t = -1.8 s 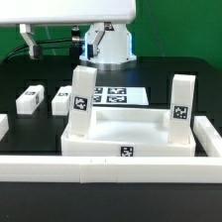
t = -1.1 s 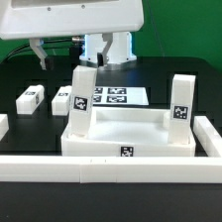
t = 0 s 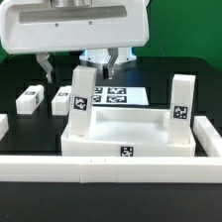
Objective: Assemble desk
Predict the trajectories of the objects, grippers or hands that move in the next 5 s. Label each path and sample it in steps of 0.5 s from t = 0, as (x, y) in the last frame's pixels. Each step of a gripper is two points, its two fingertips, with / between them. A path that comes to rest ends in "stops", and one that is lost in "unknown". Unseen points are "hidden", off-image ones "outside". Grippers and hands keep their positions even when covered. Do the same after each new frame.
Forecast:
white desk leg: (82, 103) (78, 102) (79, 102) (87, 103) (92, 104) stops
white desk top: (129, 134) (130, 134) (131, 134) (137, 132) (140, 132) stops
white desk leg: (181, 110) (183, 110) (185, 109) (192, 106) (196, 105) stops
gripper: (57, 81)/(101, 78) (65, 81)/(87, 80) (67, 81)/(86, 80) (77, 81)/(92, 83) (84, 81)/(90, 85) (81, 81)/(91, 86) (73, 82)/(101, 87) (68, 84)/(110, 83) (70, 87)/(113, 82) (80, 86)/(99, 83) (80, 86)/(99, 84)

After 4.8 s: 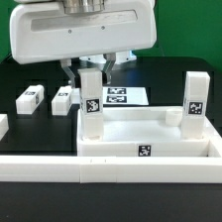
gripper: (80, 86)/(99, 83) (80, 85)/(98, 85) (83, 84)/(95, 87) (84, 84)/(92, 88) (74, 85)/(104, 90) (70, 86)/(112, 87) (69, 89)/(112, 85) (81, 90)/(100, 88) (82, 90)/(101, 89) (84, 88)/(100, 91) (85, 88)/(97, 93)

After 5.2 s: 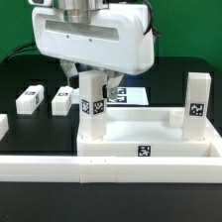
gripper: (81, 88)/(101, 94) (70, 90)/(111, 93) (70, 93)/(113, 88) (74, 94)/(107, 87) (82, 93)/(99, 89) (81, 92)/(100, 92) (81, 91)/(97, 94) (83, 90)/(93, 95) (76, 89)/(108, 96) (73, 92)/(116, 93) (72, 95)/(114, 90)

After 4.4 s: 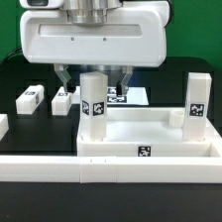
gripper: (74, 91)/(116, 93) (72, 95)/(115, 91) (77, 95)/(104, 90) (82, 94)/(99, 91) (81, 94)/(100, 94) (83, 91)/(96, 95) (81, 90)/(99, 96) (69, 91)/(109, 95) (65, 94)/(109, 91) (72, 96)/(111, 88) (83, 94)/(100, 91)

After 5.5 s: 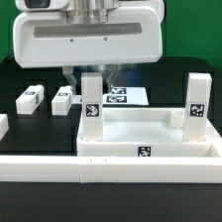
white desk leg: (92, 108) (85, 108) (81, 107) (79, 107) stops
white desk top: (142, 133) (137, 135) (135, 136) stops
white desk leg: (197, 108) (191, 112) (187, 115) (186, 116) stops
gripper: (82, 93)/(101, 92) (72, 90)/(89, 93) (66, 88)/(89, 94) (81, 59)/(114, 64) (100, 55)/(133, 60) (103, 55)/(134, 60) (115, 58)/(141, 65) (121, 61)/(136, 71) (125, 68)/(127, 80) (125, 83)/(122, 100) (130, 91)/(128, 109)

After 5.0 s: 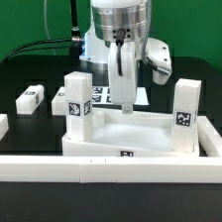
white desk leg: (79, 107) (79, 107) (79, 107) (79, 107) (79, 107) (79, 108) (81, 112) (81, 113) (83, 116) (93, 116) (97, 116)
white desk leg: (186, 116) (186, 116) (186, 116) (186, 116) (186, 116) (186, 116) (191, 116) (192, 117) (193, 112) (196, 108) (192, 103)
gripper: (130, 91)/(128, 109) (137, 98)/(134, 117) (138, 104)/(136, 124) (136, 109)/(135, 123) (133, 113)/(133, 127) (126, 118)/(125, 129) (126, 123)/(126, 124) (126, 123)/(126, 124) (116, 121)/(116, 123) (114, 121)/(114, 123) (102, 120)/(104, 121)

